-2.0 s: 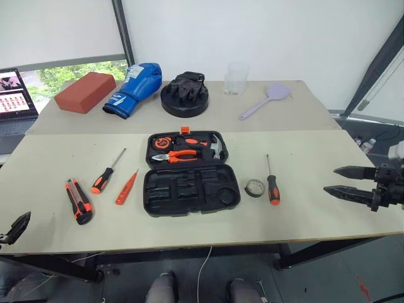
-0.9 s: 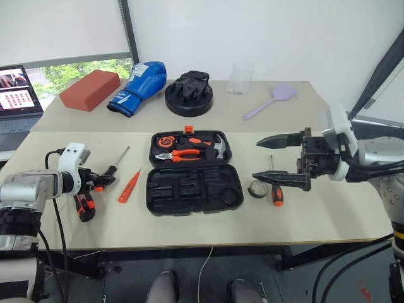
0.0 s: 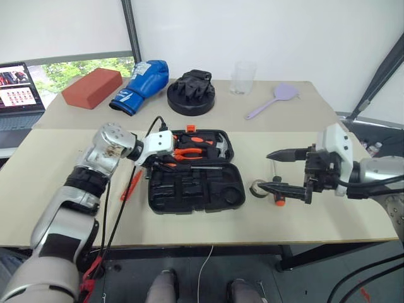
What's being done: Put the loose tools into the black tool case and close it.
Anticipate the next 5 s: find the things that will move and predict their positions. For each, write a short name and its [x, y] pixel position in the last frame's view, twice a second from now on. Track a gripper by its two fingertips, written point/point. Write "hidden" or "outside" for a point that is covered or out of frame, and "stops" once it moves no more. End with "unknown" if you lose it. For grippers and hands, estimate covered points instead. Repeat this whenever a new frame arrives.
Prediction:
black and orange screwdriver: [278, 185] [278, 185] [278, 184] [278, 184] [277, 183] [277, 181] [267, 179] [241, 177] [216, 176] [202, 176] [198, 177]
left gripper: [176, 162]/[175, 170] [179, 165]/[177, 175] [183, 167]/[181, 174] [187, 168]/[185, 173] [191, 164]/[191, 173] [191, 162]/[191, 184] [185, 163]/[185, 190] [171, 166]/[174, 193] [158, 169]/[162, 196] [152, 169]/[157, 196] [152, 168]/[157, 195]
right gripper: [266, 157]/[257, 184] [264, 155]/[254, 183] [264, 158]/[254, 185] [264, 160]/[254, 188] [279, 172]/[266, 192] [284, 186]/[271, 193] [278, 187]/[268, 191] [253, 179]/[247, 186] [228, 171]/[226, 181] [210, 164]/[210, 178] [200, 166]/[199, 176]

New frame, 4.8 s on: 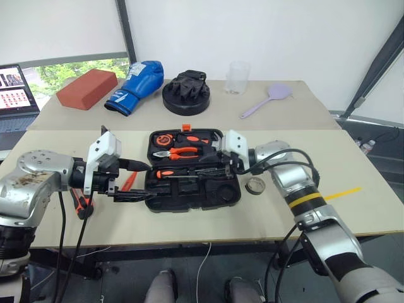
black and orange screwdriver: [182, 172] [179, 173] [181, 173] [182, 173] [179, 174] [179, 174] [187, 172] [191, 172] stops
black and orange screwdriver: [199, 177] [195, 177] [198, 177] [199, 177] [197, 179] [197, 179] [205, 178] [209, 178] stops
orange voltage tester pen: [128, 184] [124, 186] [127, 185] [127, 186] [124, 188] [116, 182] [144, 181] [173, 182] [179, 182] stops
orange and black utility knife: [81, 197] [78, 199] [80, 197] [80, 197] [76, 201] [76, 201] [86, 194] hidden hidden [92, 189] [91, 190]
roll of black tape: [255, 186] [249, 185] [252, 186] [254, 186] [252, 187] [252, 187] [259, 189] [263, 190] stops
black tool case: [191, 171] [187, 172] [189, 172] [190, 172] [188, 173] [188, 173] [195, 172] [199, 171] stops
left gripper: [152, 168]/[157, 195] [153, 169]/[157, 195] [93, 197]/[112, 213] [76, 196]/[102, 206] [115, 179]/[129, 185] [119, 181]/[123, 184] [144, 177]/[144, 184] [172, 177]/[170, 185] [180, 174]/[176, 187] [178, 174]/[176, 181] [178, 175]/[177, 179]
right gripper: [199, 160]/[198, 174] [201, 175]/[201, 179] [208, 163]/[207, 182] [212, 156]/[209, 184] [213, 161]/[208, 190] [223, 166]/[217, 196] [231, 167]/[223, 196] [235, 167]/[224, 195] stops

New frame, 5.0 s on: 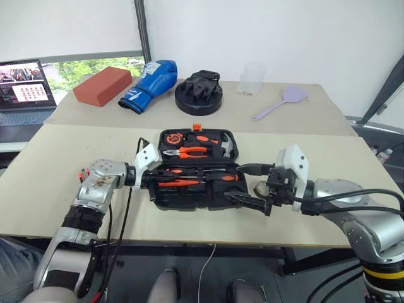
orange and black utility knife: [91, 190] [92, 190] [88, 192] [86, 194] [87, 193] [97, 191] [134, 190] [170, 191] [178, 194] [185, 196] [189, 197]
left gripper: [178, 175]/[177, 179] [179, 179]/[179, 181] [174, 179]/[174, 182] [128, 188]/[141, 192] [66, 198]/[91, 198] [89, 186]/[101, 181] [131, 183]/[136, 190] [169, 184]/[168, 200] [176, 186]/[174, 198] [183, 187]/[181, 196] [187, 193]/[184, 198]
right gripper: [236, 168]/[223, 193] [237, 167]/[224, 193] [231, 167]/[219, 193] [219, 168]/[211, 195] [203, 170]/[200, 200] [199, 173]/[198, 202] [212, 173]/[207, 202] [223, 173]/[215, 201] [226, 177]/[218, 205] [230, 180]/[221, 209] [232, 183]/[223, 211]

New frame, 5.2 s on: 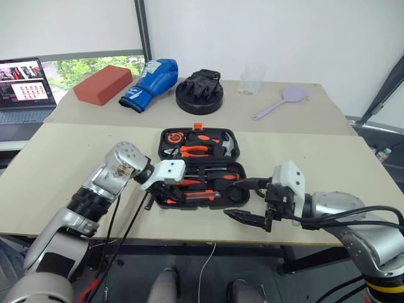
roll of black tape: [265, 189] [266, 189] [263, 187] [261, 188] [257, 191] [259, 190] [269, 188] [237, 181] [238, 185] [236, 188] [234, 191]
left gripper: [186, 197]/[183, 201] [191, 169]/[189, 177] [189, 155]/[191, 182] [189, 165]/[188, 195] [189, 173]/[186, 205] [189, 173]/[187, 204] [191, 172]/[190, 203] [192, 174]/[189, 206] [180, 175]/[178, 199] [165, 177]/[164, 190] [150, 179]/[150, 181]
right gripper: [232, 183]/[223, 211] [248, 186]/[236, 211] [268, 181]/[253, 199] [254, 188]/[246, 196] [245, 191]/[241, 197] [261, 189]/[254, 203] [261, 191]/[255, 195] [226, 189]/[224, 192] [233, 186]/[231, 189] [238, 180]/[237, 182] [244, 174]/[244, 176]

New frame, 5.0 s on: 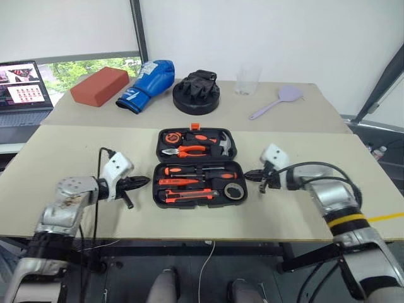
black and orange screwdriver: [191, 170] [189, 175] [189, 186] [191, 185] [185, 186] [186, 186] [192, 175] [194, 175] hidden hidden hidden
black and orange screwdriver: [208, 176] [207, 182] [207, 195] [208, 194] [203, 194] [204, 194] [210, 182] [212, 182] hidden hidden hidden
orange voltage tester pen: [179, 182] [177, 187] [174, 199] [176, 198] [170, 199] [172, 199] [179, 188] [182, 187] hidden hidden hidden
orange and black utility knife: [187, 196] [186, 203] [183, 217] [184, 215] [179, 217] [181, 217] [189, 204] [191, 202] hidden hidden hidden
roll of black tape: [234, 191] [233, 199] [232, 217] [234, 216] [229, 216] [230, 216] [236, 200] [238, 199] hidden hidden hidden
black tool case: [199, 169] [197, 175] [196, 186] [198, 186] [193, 186] [194, 186] [201, 164] [204, 172] [207, 182] [208, 190] [209, 193]
left gripper: [150, 179]/[150, 181] [150, 182]/[150, 186] [146, 196]/[146, 199] [154, 157]/[154, 159] [160, 157]/[159, 160] [156, 155]/[156, 158] [157, 142]/[157, 145] [155, 155]/[155, 158] [157, 151]/[157, 153] [172, 159]/[172, 162] [173, 187]/[172, 191]
right gripper: [244, 174]/[244, 176] [244, 183]/[244, 186] [246, 201]/[246, 204] [241, 152]/[227, 161] [233, 160]/[233, 163] [235, 155]/[235, 158] [242, 138]/[242, 141] [253, 153]/[252, 156] [252, 197]/[251, 200] [248, 215]/[248, 218] [250, 193]/[249, 196]

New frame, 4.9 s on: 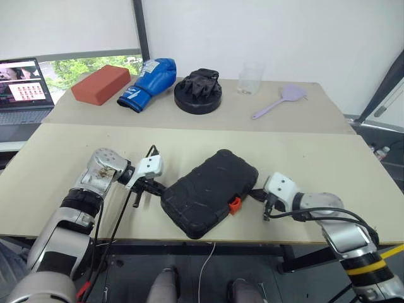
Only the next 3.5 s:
black tool case: [209, 193] [209, 193] [209, 194] [210, 194] [211, 194] [204, 193] [200, 193] [197, 193]
left gripper: [167, 189]/[165, 193] [200, 181]/[200, 184] [203, 184]/[203, 187] [205, 184]/[204, 187] [208, 182]/[206, 186] [208, 182]/[206, 187] [201, 180]/[199, 188] [195, 177]/[192, 190]
right gripper: [250, 191]/[249, 194] [250, 205]/[250, 207] [235, 196]/[235, 198] [247, 206]/[247, 208] [237, 210]/[237, 213] [231, 208]/[230, 211] [234, 200]/[231, 206] [237, 191]/[232, 201]

